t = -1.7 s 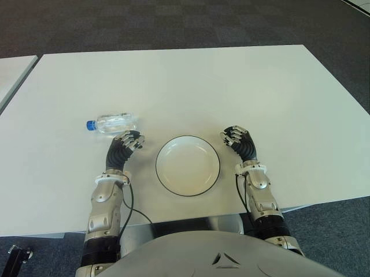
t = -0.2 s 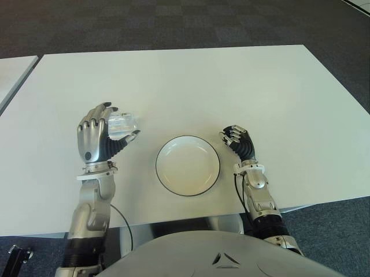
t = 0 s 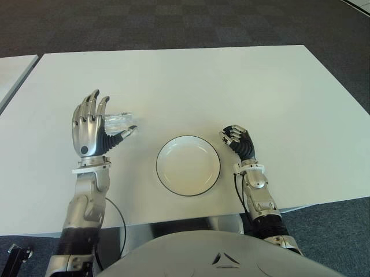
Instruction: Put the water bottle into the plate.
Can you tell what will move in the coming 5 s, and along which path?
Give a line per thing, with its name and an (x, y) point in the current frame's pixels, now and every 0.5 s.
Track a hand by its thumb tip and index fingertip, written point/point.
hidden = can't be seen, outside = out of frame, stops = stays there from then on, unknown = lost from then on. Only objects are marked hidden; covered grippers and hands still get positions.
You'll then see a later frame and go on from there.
clear water bottle with blue cap: (113, 123) (113, 123) (113, 123) (114, 122) (115, 121) (116, 121) (116, 121) (119, 122) (121, 122) (126, 125) (130, 121)
left robot hand: (136, 126)/(108, 98) (136, 127)/(111, 102) (137, 128)/(114, 106) (138, 128)/(118, 106) (139, 127)/(120, 105) (138, 128)/(121, 105) (135, 128)/(118, 110) (136, 130)/(119, 112) (137, 130)/(120, 113) (140, 133)/(124, 115) (146, 129)/(127, 110)

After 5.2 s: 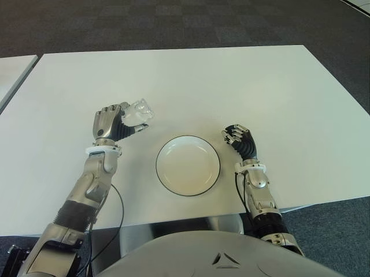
clear water bottle with blue cap: (131, 117) (140, 111) (150, 107) (177, 126) (183, 135) (187, 145) (189, 151) (189, 153) stops
left robot hand: (147, 125)/(128, 104) (160, 120)/(140, 95) (170, 119)/(152, 90) (194, 140)/(185, 110) (197, 149)/(191, 120) (200, 158)/(195, 130) (200, 164)/(199, 137) (200, 167)/(203, 138) (200, 170)/(205, 135) (201, 170)/(208, 131) (200, 171)/(208, 130)

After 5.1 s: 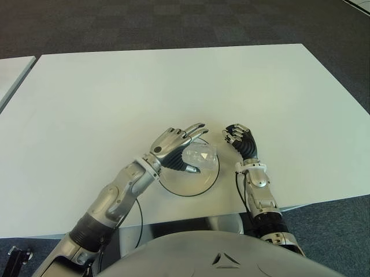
left robot hand: (199, 171)/(208, 130) (199, 172)/(208, 130) (201, 172)/(207, 130) (202, 172)/(206, 132) (203, 171)/(206, 133) (204, 170)/(207, 133) (205, 170)/(208, 133) (204, 164)/(205, 126) (200, 152)/(193, 111) (187, 141)/(167, 99) (163, 130)/(136, 96)

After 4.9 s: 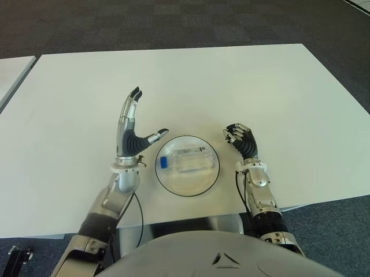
left robot hand: (168, 130)/(140, 92) (144, 128)/(120, 111) (128, 130)/(115, 122) (129, 131)/(120, 128) (133, 134)/(127, 137) (137, 135)/(132, 143) (139, 135)/(134, 143) (141, 135)/(137, 144) (142, 135)/(138, 144) stops

